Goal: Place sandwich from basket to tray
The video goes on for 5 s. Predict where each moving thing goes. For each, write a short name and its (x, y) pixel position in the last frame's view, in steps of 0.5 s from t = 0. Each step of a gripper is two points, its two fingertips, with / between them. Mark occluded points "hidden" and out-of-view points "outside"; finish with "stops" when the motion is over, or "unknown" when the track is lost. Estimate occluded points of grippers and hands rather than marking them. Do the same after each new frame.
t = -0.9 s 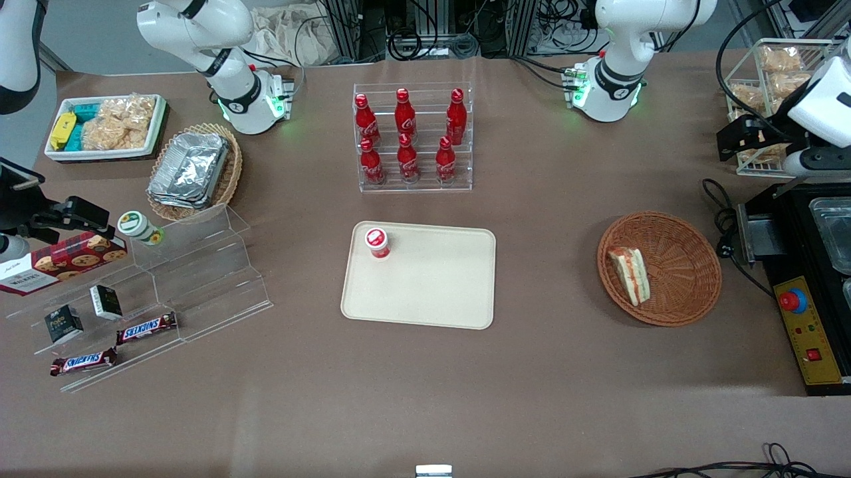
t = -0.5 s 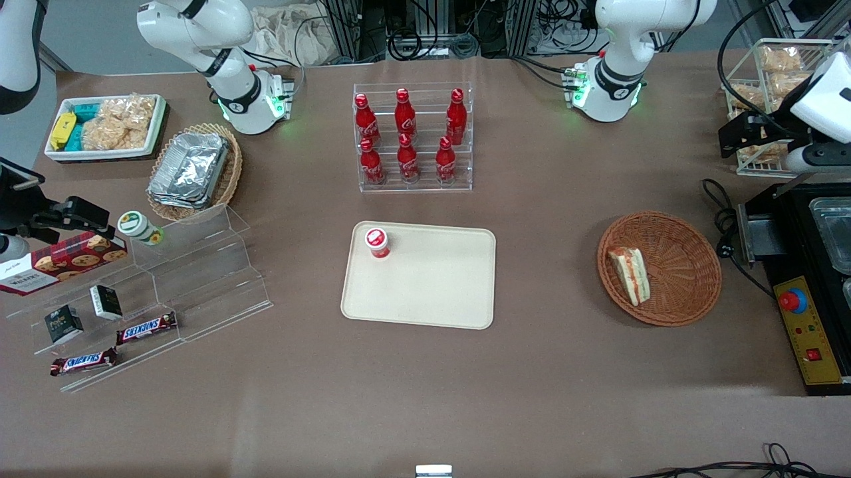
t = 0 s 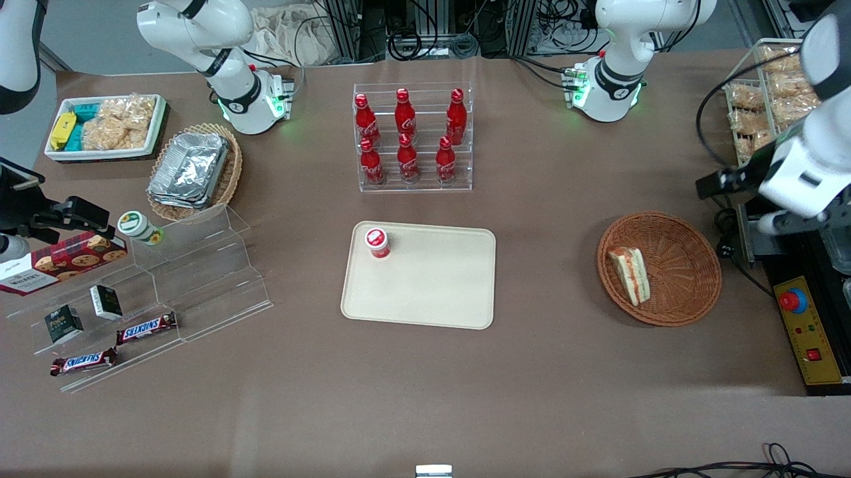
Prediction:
wrapped triangular sandwich: (630, 275) (630, 275) (630, 275) (629, 276) (630, 263) (637, 229) (644, 195) (552, 189) (488, 259) (483, 270) (477, 281)
gripper: (704, 200)/(756, 192) (649, 253)/(689, 238) (622, 275)/(658, 261) (620, 276)/(647, 265) (641, 272)/(648, 269) (663, 237)/(670, 235) (638, 171)/(647, 169) (542, 165)/(550, 163) (481, 238)/(487, 236) (473, 275)/(478, 273) (467, 291)/(477, 287)

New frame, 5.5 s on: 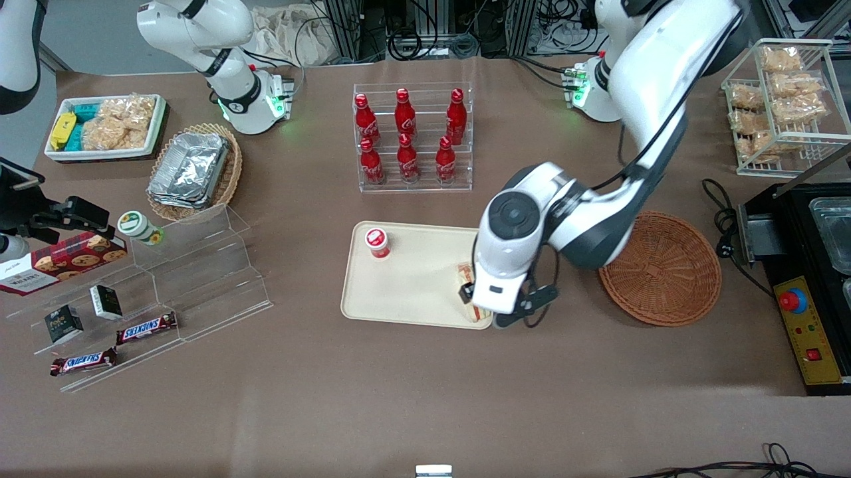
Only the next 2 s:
gripper: (477, 304)/(511, 285) (551, 281)/(588, 254) (631, 250)/(676, 230) (711, 208)/(763, 196) (738, 186)/(790, 177)

